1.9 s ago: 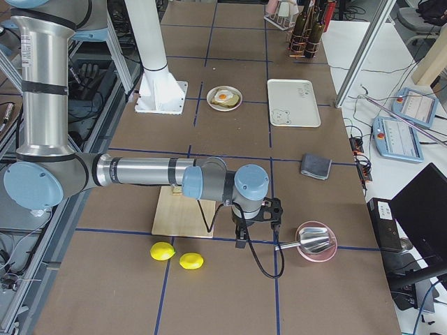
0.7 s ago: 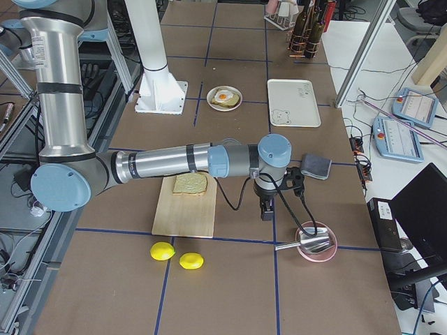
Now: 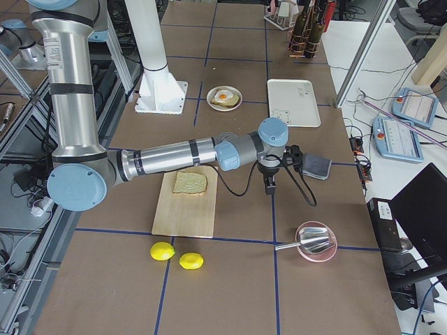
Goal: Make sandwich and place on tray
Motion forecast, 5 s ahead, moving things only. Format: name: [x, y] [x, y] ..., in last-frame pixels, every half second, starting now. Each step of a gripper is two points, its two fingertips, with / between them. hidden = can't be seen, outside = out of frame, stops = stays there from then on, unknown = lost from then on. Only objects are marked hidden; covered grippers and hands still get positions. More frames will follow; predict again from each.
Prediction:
plain bread slice: [190, 184] [190, 184] [190, 184] [190, 184] [190, 184] [190, 183] [193, 176] [195, 169] [200, 161] hidden hidden
robot's left gripper: [275, 8]/[268, 12] [269, 21]/[267, 24] [260, 33]/[260, 35] [257, 35]/[258, 38] stops
robot's right gripper: [264, 167]/[267, 188] [245, 161]/[244, 181] [218, 162]/[216, 181] [200, 173]/[198, 191] [194, 181]/[192, 198] [192, 186]/[191, 193] [192, 188]/[192, 189] [194, 181]/[194, 181] [200, 167]/[200, 167] [210, 151]/[210, 151] [230, 119]/[230, 119]

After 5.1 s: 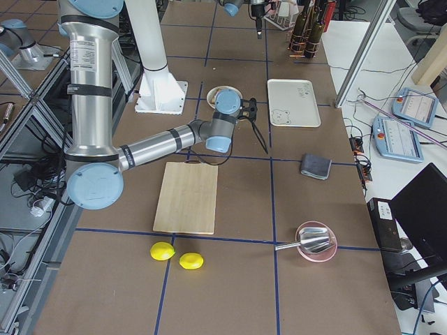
robot's left gripper: [258, 37]/[258, 39] [258, 36]/[258, 39] [258, 36]/[258, 39] [258, 37]/[258, 39] [259, 38]/[260, 40] [255, 49]/[256, 51] [242, 64]/[244, 69] [230, 75]/[231, 81] [222, 83]/[222, 87] [221, 87]/[221, 89] [221, 89]/[221, 91]
robot's right gripper: [233, 114]/[233, 114] [230, 91]/[230, 91] [222, 86]/[222, 86] [223, 92]/[223, 93] [229, 92]/[228, 99] [241, 90]/[238, 106] [254, 106]/[251, 121] [254, 119]/[255, 134] [255, 127]/[257, 142] stops

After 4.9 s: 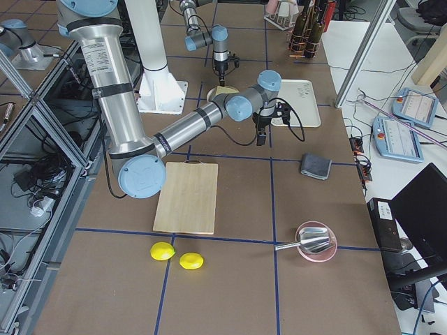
plain bread slice: [226, 94] [227, 93] [227, 93] [235, 92] [265, 89] [294, 87] [298, 90] [301, 93] stops
white plate with bread and fried egg: [224, 98] [224, 98] [224, 97] [232, 96] [263, 94] [292, 92] [295, 95] [298, 98] stops
robot's left gripper: [221, 89]/[221, 91] [221, 89]/[221, 90] [222, 87]/[222, 87] [235, 81]/[235, 81] [258, 81]/[258, 81] [275, 85]/[275, 86] [281, 90]/[283, 90] [277, 88]/[286, 88] [273, 74]/[282, 74] [279, 52]/[285, 52] [281, 25]/[282, 30]
robot's right gripper: [257, 129]/[258, 145] [256, 130]/[258, 146] [256, 138]/[259, 154] [255, 155]/[259, 173] [248, 180]/[256, 199] [249, 187]/[257, 208] [251, 188]/[258, 209] [252, 188]/[259, 209] [253, 187]/[261, 208] stops

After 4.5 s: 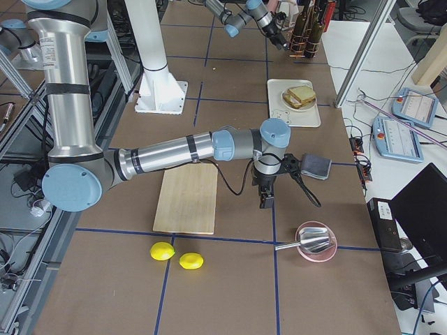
robot's left gripper: [279, 50]/[285, 51] [281, 23]/[282, 28] [281, 0]/[279, 8] outside outside outside outside stops
robot's right gripper: [255, 186]/[262, 207] [255, 185]/[262, 206] [255, 185]/[263, 206] [256, 184]/[264, 205] [256, 183]/[263, 204] [255, 187]/[261, 209] [251, 197]/[254, 221] [248, 209]/[249, 233] [246, 215]/[245, 240] [249, 208]/[248, 233] [250, 207]/[249, 231]

